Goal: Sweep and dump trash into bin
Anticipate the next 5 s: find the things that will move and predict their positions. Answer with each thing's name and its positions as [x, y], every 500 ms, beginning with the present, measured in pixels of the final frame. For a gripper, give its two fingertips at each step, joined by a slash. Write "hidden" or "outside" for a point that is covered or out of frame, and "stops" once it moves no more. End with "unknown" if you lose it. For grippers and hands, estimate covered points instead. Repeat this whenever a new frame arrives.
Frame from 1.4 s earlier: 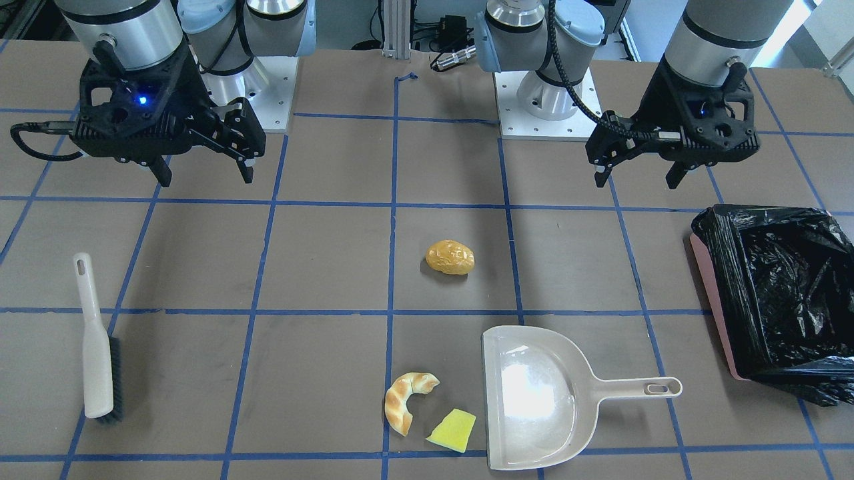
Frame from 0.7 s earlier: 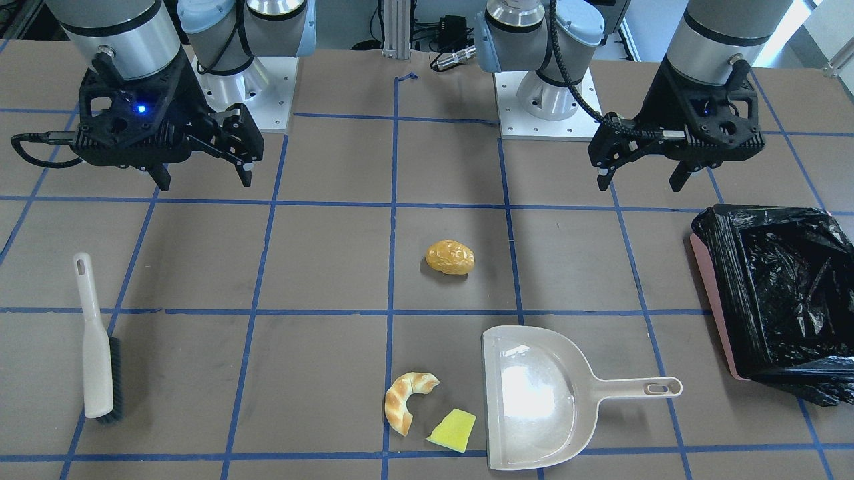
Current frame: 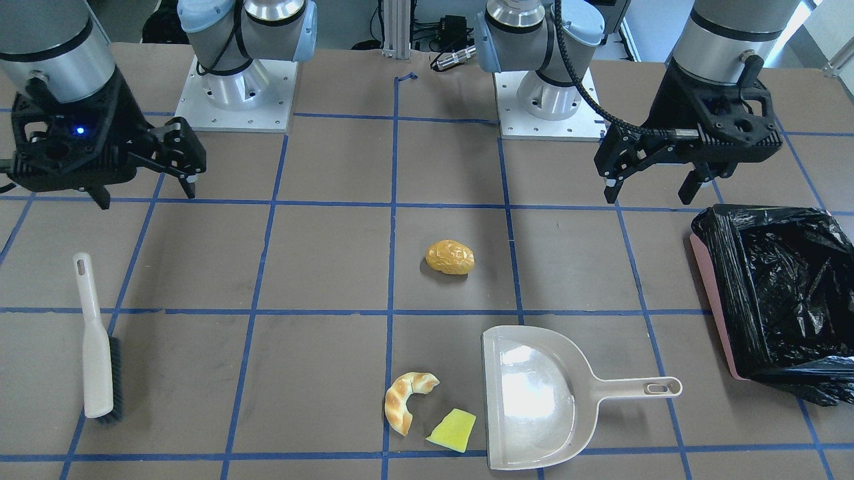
white hand brush: [97, 349] [97, 349] [97, 349] [97, 349] [97, 349] [97, 349] [97, 349] [106, 346] [122, 349] [141, 370] [160, 391]
robot's left gripper: [678, 203]/[610, 202] [673, 208]/[605, 206] [675, 212]/[606, 208] [659, 224]/[591, 217] [647, 222]/[579, 213] [636, 224]/[579, 232] [651, 211]/[618, 247] [657, 211]/[652, 259] [661, 242]/[677, 297] [654, 293]/[674, 350] [643, 323]/[662, 379]
robot's right gripper: [188, 193]/[110, 202] [130, 243]/[58, 262] [110, 275]/[55, 306] [108, 277]/[56, 308] [108, 261]/[63, 285] [101, 262]/[66, 280] [97, 269]/[66, 284] [96, 272]/[71, 283] [91, 274]/[75, 282] [93, 276]/[75, 281] [164, 287]/[145, 288]

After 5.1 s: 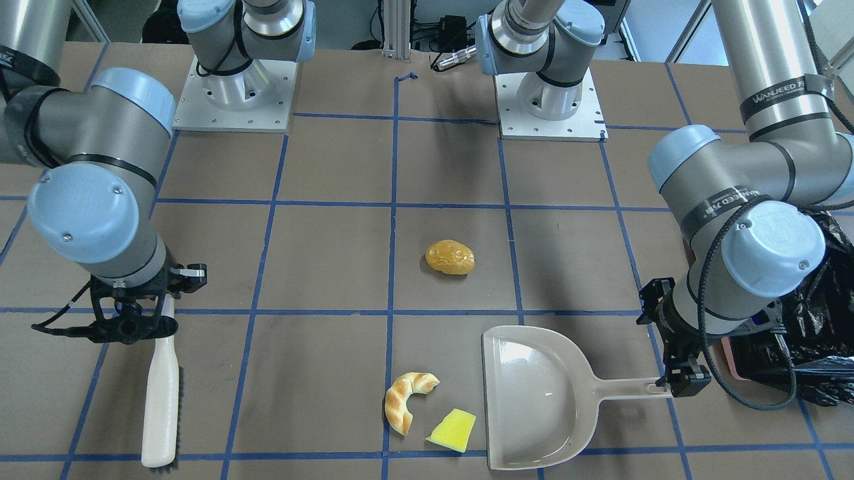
white hand brush: [163, 393] [236, 409] [309, 425] [358, 413] [394, 404] [426, 401] [456, 396] [484, 387] [503, 373] [457, 329] [412, 285]
beige dustpan: [552, 396] [552, 396] [552, 396] [552, 396] [552, 397] [552, 398] [552, 399] [551, 399] [550, 396] [549, 359] [549, 323]
curved croissant piece: [406, 399] [406, 399] [406, 399] [407, 399] [424, 397] [450, 394] [478, 390] [507, 383] [532, 373] [532, 339] [532, 305]
yellow sponge piece: [452, 429] [452, 429] [452, 429] [452, 429] [462, 432] [476, 435] [496, 435] [522, 430] [546, 421] [544, 385] [542, 349]
robot's left gripper: [643, 325]/[661, 381] [638, 345]/[656, 401] [631, 360]/[648, 415] [625, 360]/[641, 412] [617, 373]/[624, 399] [620, 378]/[626, 397] [616, 379]/[621, 398] [615, 379]/[620, 398] [616, 380]/[621, 399] [624, 376]/[629, 395] [623, 338]/[626, 356]
robot's right gripper: [173, 291]/[154, 292] [259, 316]/[241, 315] [320, 328]/[304, 327] [366, 320]/[351, 319] [400, 312]/[386, 311] [432, 315]/[417, 314] [443, 317]/[429, 317] [474, 306]/[460, 307] [485, 285]/[470, 288] [420, 245]/[404, 247] [384, 184]/[369, 182]

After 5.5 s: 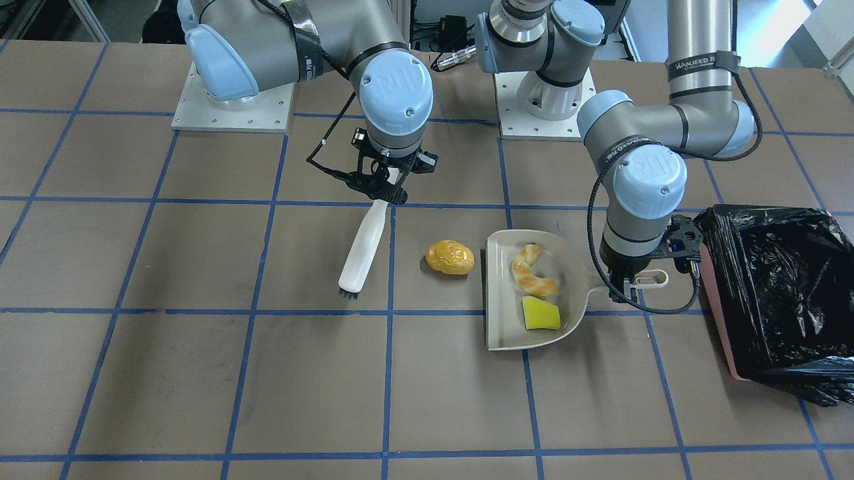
white hand brush: [367, 241] [402, 242] [433, 247] [451, 261] [461, 275] [340, 296] [223, 318] [152, 336] [81, 354] [76, 356] [84, 354]
beige dustpan: [548, 287] [538, 273] [531, 265] [530, 267] [530, 270] [543, 282] [564, 292] [665, 272] [765, 253] [800, 260] [822, 274]
curved croissant piece: [531, 272] [521, 259] [513, 251] [511, 253] [510, 255] [522, 264] [541, 270] [639, 253] [738, 235] [782, 245] [815, 260]
yellow sponge piece: [540, 313] [533, 298] [528, 287] [532, 285] [536, 283] [553, 294] [577, 302] [680, 283] [782, 263] hidden hidden
golden oval bread roll: [450, 257] [454, 258] [465, 265] [492, 287] [519, 309] [535, 321] [559, 330] [663, 308] [766, 286] [802, 289] [824, 296]
robot's left gripper: [611, 282]/[614, 298] [599, 253]/[603, 268] [589, 249]/[593, 264] [588, 251]/[592, 266] [588, 254]/[592, 269] [588, 263]/[593, 278] [629, 273]/[637, 291] [731, 269]/[742, 286] [846, 246]/outside outside outside
robot's right gripper: [401, 166]/[387, 161] [440, 169]/[428, 163] [470, 193]/[457, 189] [491, 213]/[477, 212] [470, 204]/[456, 204] [399, 200]/[383, 199] [250, 226]/[232, 224] [128, 271]/[109, 271] [90, 277]/[72, 277] [105, 272]/[88, 272] [110, 273]/[93, 273]

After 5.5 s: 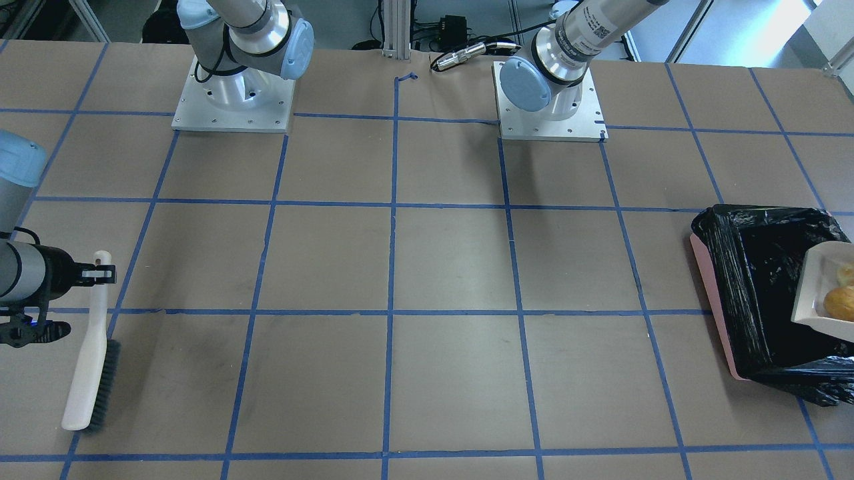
beige dustpan: [843, 287] [843, 294] [843, 302] [847, 310] hidden hidden hidden hidden [787, 339] [704, 349] [603, 361]
curved croissant piece: [847, 275] [816, 271] [784, 268] [766, 259] [765, 259] [765, 259] [765, 259] [765, 259] [765, 259] hidden hidden
golden oval bread roll: [846, 303] [796, 280] [747, 257] hidden hidden hidden hidden hidden hidden hidden hidden
robot's left gripper: outside outside outside outside outside outside outside outside outside [766, 346]/[773, 367] [669, 353]/[673, 373]
robot's right gripper: [112, 276]/[96, 276] [117, 278]/[100, 278] [120, 279]/[100, 279] [118, 281]/[95, 281] [92, 283]/[57, 284] [123, 207]/[47, 205] [209, 156]/[133, 155] [218, 162]/[141, 159] stops

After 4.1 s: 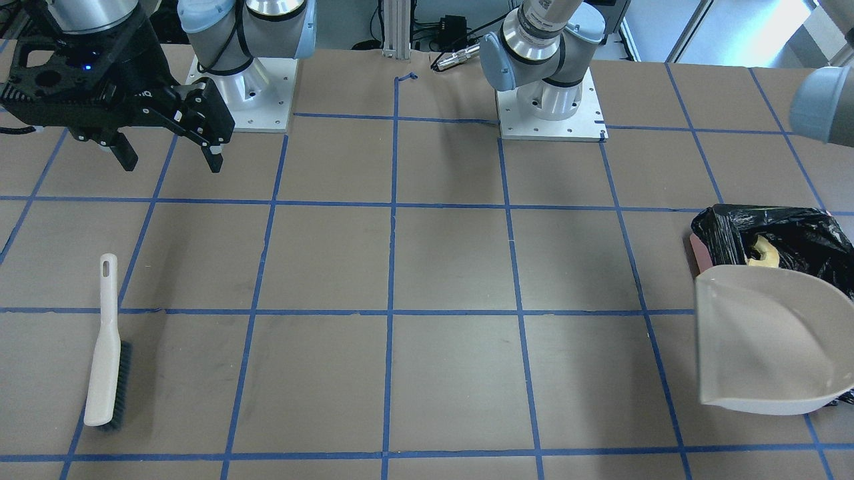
beige dustpan: [787, 339] [687, 351] [589, 363] [574, 372] [560, 380] [560, 382] [557, 384] stops
robot's left gripper: outside [743, 347]/[750, 368] [663, 355]/[667, 375] [643, 364]/[646, 383] [629, 372]/[632, 391] [629, 376]/[632, 395] [627, 377]/[630, 396] [611, 379]/[614, 398] [616, 379]/[620, 398] [620, 379]/[623, 398] [638, 368]/[642, 402]

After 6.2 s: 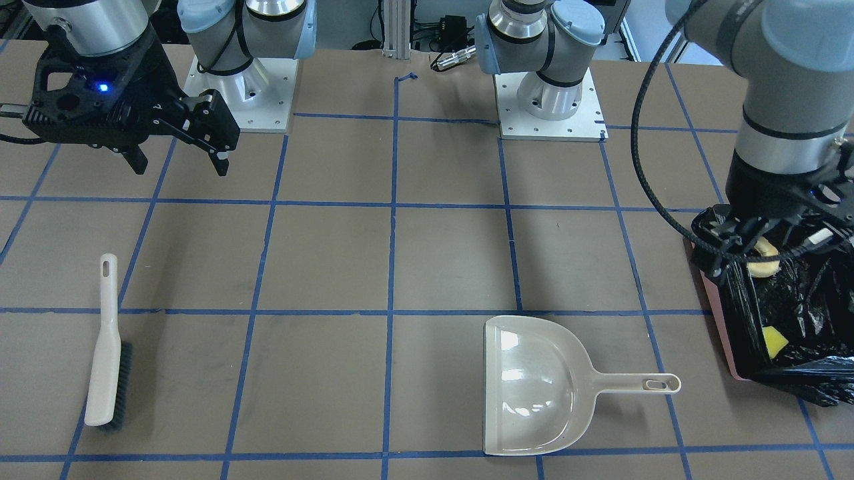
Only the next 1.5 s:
robot's left gripper: [767, 247]/[712, 283] [708, 197]/[652, 222] [662, 192]/[604, 212] [602, 178]/[540, 182]

